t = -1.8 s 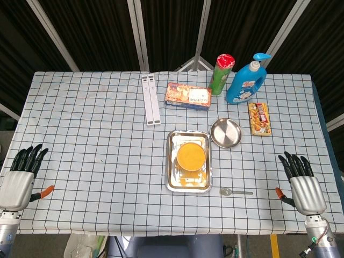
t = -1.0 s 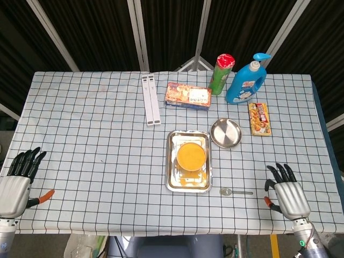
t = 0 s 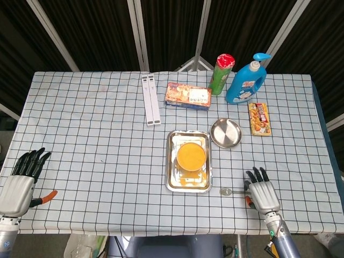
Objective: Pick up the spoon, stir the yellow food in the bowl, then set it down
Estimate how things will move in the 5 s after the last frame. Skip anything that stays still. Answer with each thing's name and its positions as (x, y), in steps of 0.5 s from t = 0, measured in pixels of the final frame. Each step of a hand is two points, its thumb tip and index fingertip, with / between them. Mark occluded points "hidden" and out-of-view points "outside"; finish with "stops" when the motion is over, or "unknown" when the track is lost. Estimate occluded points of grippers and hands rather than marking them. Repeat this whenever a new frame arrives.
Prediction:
clear plastic spoon: (235, 192) (235, 192) (235, 192) (236, 192) (235, 190) (236, 179) (236, 168) (228, 162) (221, 154) (212, 154) (206, 154)
right robot hand: (247, 197)/(246, 190) (248, 196)/(247, 190) (249, 195)/(249, 190) (249, 195)/(250, 192) (249, 192)/(250, 189) (251, 181)/(251, 177) (252, 170)/(252, 167) (244, 164)/(244, 160) (236, 155)/(235, 150) (226, 154)/(225, 149) (221, 153)/(220, 148)

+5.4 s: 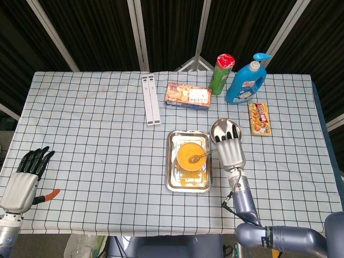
right robot hand: (220, 152)/(218, 147) (222, 153)/(219, 147) (222, 154)/(219, 149) (220, 158)/(218, 153) (220, 160)/(217, 156) (219, 161)/(217, 155) (216, 160)/(213, 154) (212, 160)/(210, 154) (210, 159)/(208, 154) (209, 159)/(207, 153) (213, 159)/(210, 152)

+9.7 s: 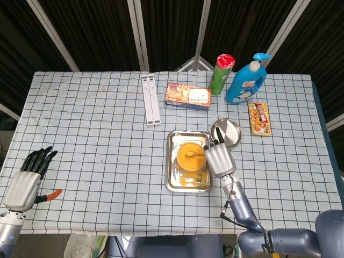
clear plastic spoon: (200, 155) (203, 154) (206, 153) (206, 154) (207, 153) (201, 154) (202, 154) (204, 156) (200, 155) stops
right robot hand: (210, 157)/(206, 152) (213, 154)/(209, 149) (217, 150)/(223, 138) (216, 151)/(219, 146) (218, 150)/(221, 146) (211, 152)/(214, 147) (213, 152)/(216, 147) (214, 155)/(217, 150) (210, 153)/(214, 148) (208, 154)/(212, 150) (210, 155)/(214, 150)

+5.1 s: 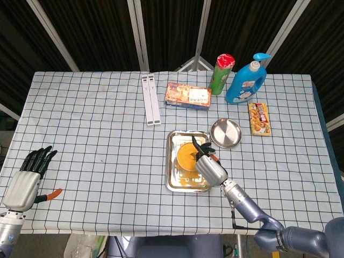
robot's right hand: (209, 153) (210, 153) (206, 155) (212, 153) (212, 152) (217, 152) (208, 156) (213, 151) (213, 156) (212, 150) (213, 152)

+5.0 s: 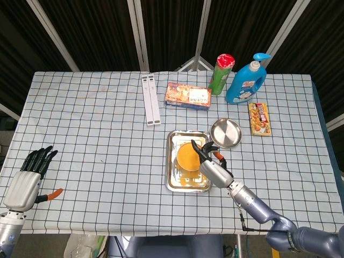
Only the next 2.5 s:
clear plastic spoon: (206, 154) (204, 156) (219, 143) (235, 136) stops
right robot hand: (214, 153)/(219, 148) (212, 154)/(217, 150) (226, 145)/(230, 140) (241, 139)/(239, 134) (239, 138)/(236, 133) (236, 138)/(231, 121)

